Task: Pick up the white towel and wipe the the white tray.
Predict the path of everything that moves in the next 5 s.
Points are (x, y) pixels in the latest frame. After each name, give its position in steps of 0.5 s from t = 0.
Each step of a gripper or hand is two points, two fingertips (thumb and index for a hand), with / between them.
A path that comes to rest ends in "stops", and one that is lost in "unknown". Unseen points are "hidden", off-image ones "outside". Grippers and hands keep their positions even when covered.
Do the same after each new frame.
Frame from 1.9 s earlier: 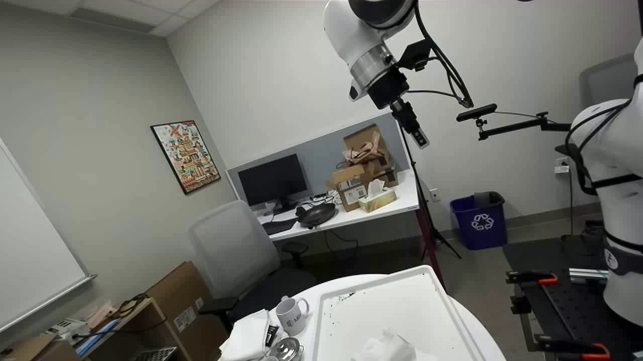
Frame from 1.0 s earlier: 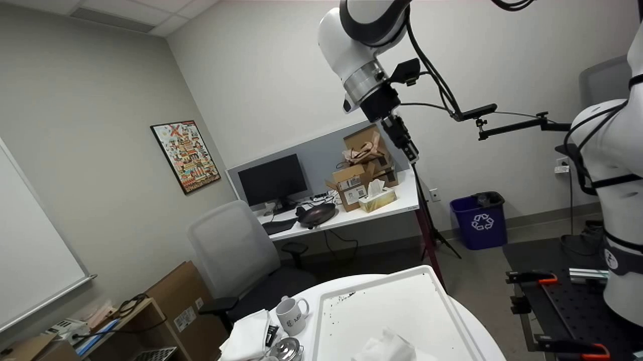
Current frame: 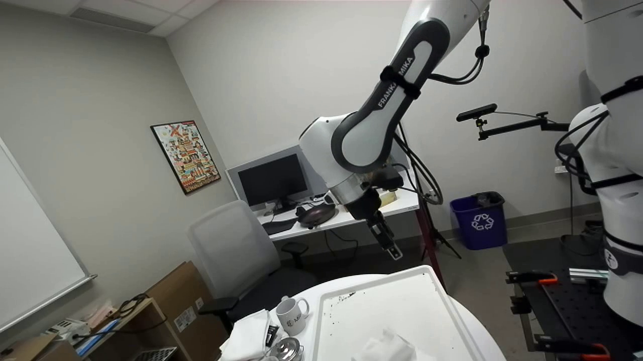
gripper: (390, 237)/(397, 256) (385, 254)/(402, 268) (378, 273)/(400, 281) (380, 280)/(403, 287) (380, 285)/(403, 291) (383, 309)/(408, 312) (393, 337)/(420, 339) (394, 336)/(423, 338) (386, 347)/(416, 353) (384, 356)/outside outside

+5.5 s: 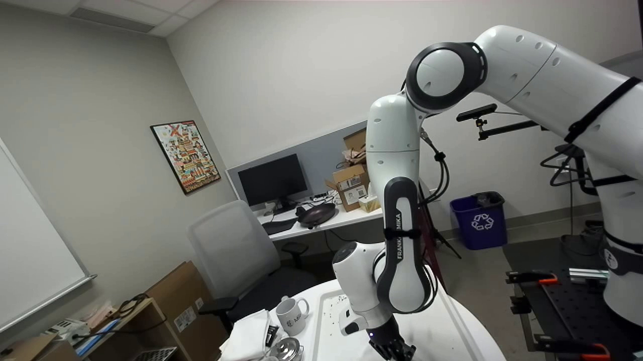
white VR controller: hidden hidden hidden hidden hidden hidden hidden hidden (640, 78) (635, 69) (631, 65)

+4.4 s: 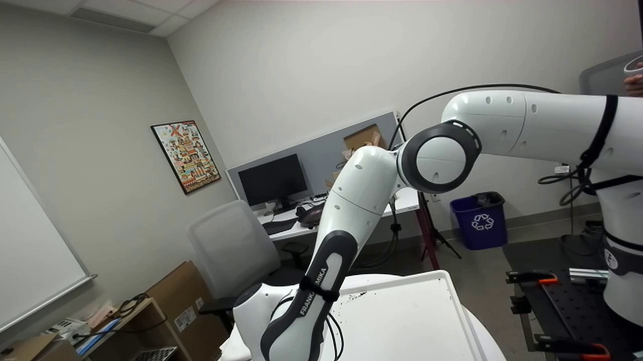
white towel with red stripes: hidden hidden (330, 359) (333, 350) (339, 336) (344, 324) (343, 322) (338, 328) (339, 337) hidden hidden
white VR controller: (636, 70) (632, 66) (628, 62) (619, 62) (609, 65) (605, 64) (603, 46) (603, 22) (628, 22) (637, 47) (640, 71)
human hand: (638, 66)/(625, 80) (632, 62)/(618, 76) (625, 58)/(611, 72) (617, 59)/(602, 72) (607, 63)/(592, 74) (604, 63)/(588, 73) (602, 46)/(584, 56) (603, 22)/(584, 31) (625, 23)/(611, 34) outside outside
gripper: outside outside outside (330, 348)/(332, 349) (336, 322)/(338, 322) (340, 302)/(342, 303) (341, 301)/(342, 302) (327, 301)/(329, 302) (337, 314)/(340, 315) outside outside

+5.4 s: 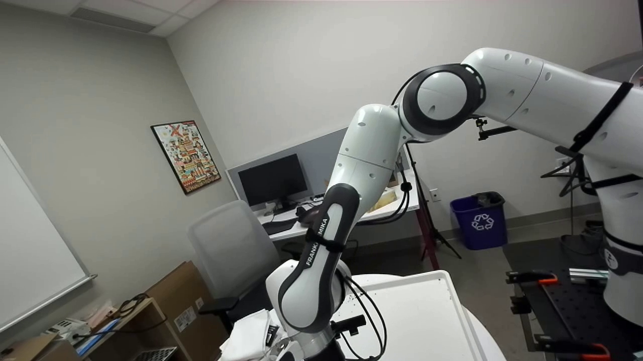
white VR controller: (639, 76) hidden hidden (635, 82) (637, 74) (640, 62) hidden (635, 24) (634, 34) (634, 46) (633, 59)
human hand: outside outside outside (637, 83)/(632, 93) (639, 76)/(634, 86) (641, 65)/(637, 76) outside (640, 25)/(633, 37) (638, 33)/(631, 45) (636, 43)/(629, 55) (634, 54)/(627, 64)

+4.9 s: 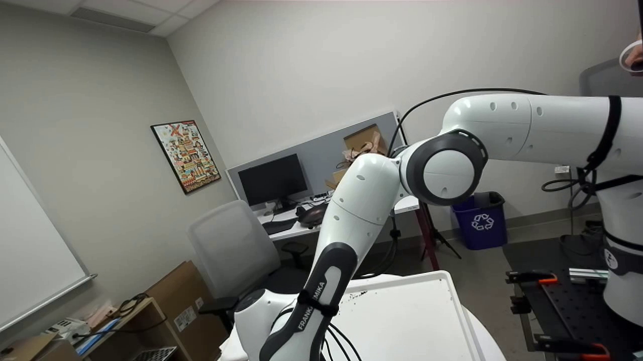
white towel with red stripes: hidden hidden hidden hidden hidden hidden hidden (340, 355) (344, 347) (345, 336) (348, 327)
white VR controller: (633, 57) (634, 59) (636, 47) (639, 36) (635, 33) (627, 36) (618, 40) (609, 44) (603, 48) (600, 49) (595, 48)
human hand: (634, 52)/(627, 63) (635, 53)/(627, 64) (637, 43)/(632, 52) (640, 33)/(636, 41) (635, 31)/(631, 43) (625, 33)/(624, 47) (616, 37)/(618, 51) (606, 41)/(612, 54) (600, 46)/(607, 56) (597, 47)/(604, 56) (593, 46)/(598, 57)
gripper: outside outside outside outside outside outside outside outside (333, 346)/(333, 348) (338, 332)/(338, 334) (342, 318)/(342, 320)

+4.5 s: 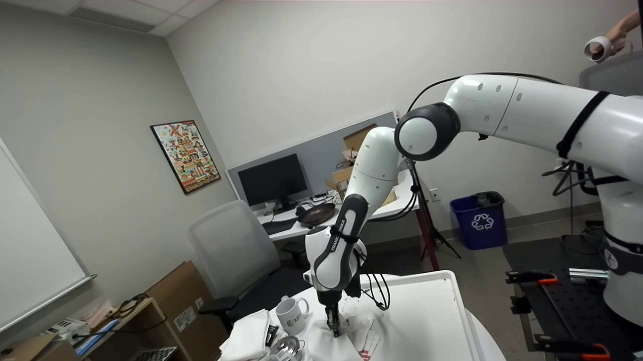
white towel with red stripes: (345, 337) (347, 328) (350, 319) (350, 311) (338, 306) (323, 301) (314, 308) (317, 336) (315, 355) hidden hidden
white VR controller: (600, 49) (595, 48) (591, 48) (588, 47) hidden hidden hidden hidden hidden hidden (619, 6)
human hand: (597, 47)/(605, 56) (593, 46)/(598, 57) (589, 46)/(592, 58) (586, 45)/(587, 58) outside outside outside outside outside outside (621, 3)/(610, 18)
gripper: (337, 333)/(337, 335) (342, 319)/(342, 321) (346, 305)/(346, 307) (345, 304)/(345, 305) (334, 299)/(334, 300) (322, 281)/(322, 282) (317, 273)/(317, 274) (321, 321)/(322, 323) outside outside outside

